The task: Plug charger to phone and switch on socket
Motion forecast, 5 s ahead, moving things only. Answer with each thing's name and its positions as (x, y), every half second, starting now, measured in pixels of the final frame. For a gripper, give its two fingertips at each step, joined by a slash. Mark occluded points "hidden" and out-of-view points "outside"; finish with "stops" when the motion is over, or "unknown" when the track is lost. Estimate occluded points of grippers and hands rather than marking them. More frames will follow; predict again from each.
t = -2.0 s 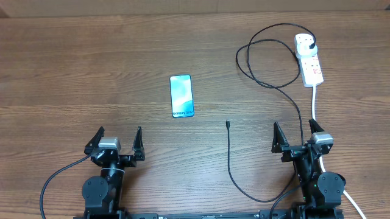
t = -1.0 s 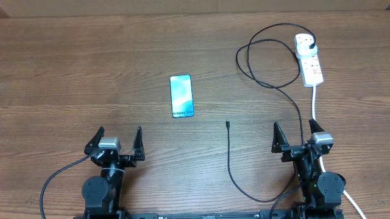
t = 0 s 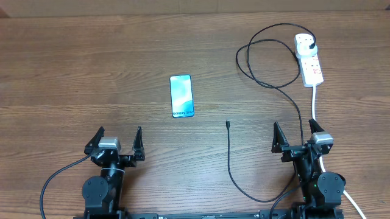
robot's left gripper: (104, 129)/(137, 129) (104, 129)/(137, 129) (104, 129)/(137, 129) (104, 129)/(137, 129) (104, 129)/(137, 129) (104, 129)/(137, 129) (104, 129)/(137, 129) (104, 129)/(137, 129) (104, 129)/(137, 129) (103, 129)/(136, 129) (99, 121)/(135, 123)

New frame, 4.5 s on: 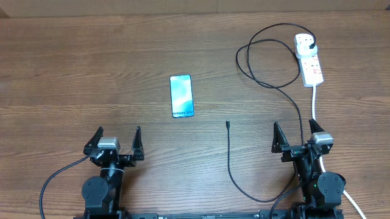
robot's left gripper: (103, 129)/(136, 129) (99, 121)/(135, 123) (77, 111)/(122, 116) (103, 34)/(143, 50) (137, 50)/(171, 53) (153, 82)/(184, 78) (165, 87)/(194, 83) (170, 102)/(196, 99) (166, 101)/(193, 98) (169, 98)/(196, 96) (170, 101)/(196, 100)

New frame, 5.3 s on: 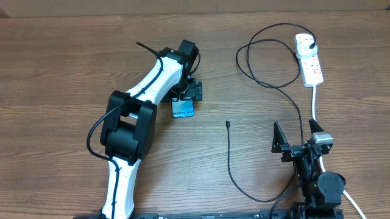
blue-screen smartphone: (182, 96) (182, 96) (182, 96) (182, 96) (183, 96) (183, 96) (183, 97) (183, 96) (188, 94) (192, 83) (193, 66)
robot's left gripper: (169, 101)/(195, 100) (168, 101)/(194, 99) (169, 102)/(195, 100) (171, 101)/(194, 99) (172, 101)/(194, 99) (173, 101)/(193, 99) (174, 101)/(192, 100) (173, 102)/(191, 101) (182, 102)/(200, 97) (191, 90)/(202, 77) (193, 70)/(195, 53)

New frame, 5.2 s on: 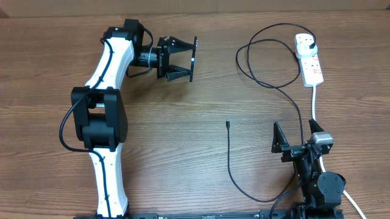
blue-screen smartphone: (194, 59) (190, 58) (189, 57) (189, 57) (189, 57) (189, 57) (189, 61) (182, 69) (178, 77) (177, 83) (180, 81)
robot's left gripper: (193, 69)/(194, 50) (190, 68)/(190, 48) (190, 67)/(190, 47) (190, 67)/(190, 47) (190, 67)/(190, 47) (189, 67)/(190, 47) (188, 70)/(190, 51) (178, 79)/(186, 63) (175, 89)/(190, 81) (170, 92)/(187, 89) (168, 91)/(186, 88)

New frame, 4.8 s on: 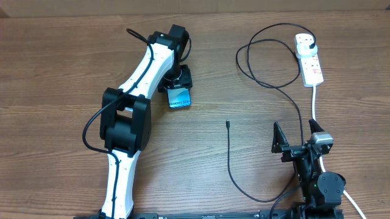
blue-screen smartphone: (177, 87) (184, 72) (189, 57) (195, 45) (200, 35) (200, 32) (200, 34) (202, 35) (205, 37) stops
robot's left gripper: (169, 92)/(186, 89) (172, 77)/(190, 73) (183, 66)/(194, 51) (196, 52)/(202, 34) (198, 46)/(202, 27) (197, 43)/(202, 23) (196, 44)/(201, 25) (201, 47)/(207, 28) (203, 48)/(210, 30) stops
robot's right gripper: (277, 124)/(310, 120) (277, 124)/(310, 120) (278, 123)/(310, 119) (283, 134)/(317, 115) (279, 83)/(313, 72) (230, 63)/(249, 62) (204, 48)/(235, 50) (204, 48)/(224, 50) (205, 47)/(222, 49) (205, 46)/(221, 49) (206, 45)/(220, 48)

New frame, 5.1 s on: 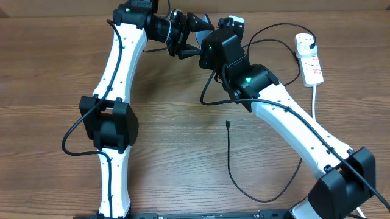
robot's left gripper: (204, 49)/(212, 31) (204, 49)/(212, 31) (204, 49)/(212, 31) (204, 49)/(212, 31) (204, 49)/(212, 31) (204, 49)/(212, 31) (204, 49)/(212, 32) (203, 49)/(212, 32) (203, 49)/(212, 32) (205, 48)/(213, 32) (200, 43)/(213, 19)
robot's right gripper: (206, 45)/(220, 48) (208, 47)/(220, 49) (209, 47)/(218, 49) (208, 49)/(215, 50) (208, 47)/(215, 48) (208, 47)/(215, 48) (207, 48)/(214, 49) (208, 48)/(213, 49) (208, 48)/(212, 49) (210, 51)/(210, 51) (214, 49)/(215, 49)

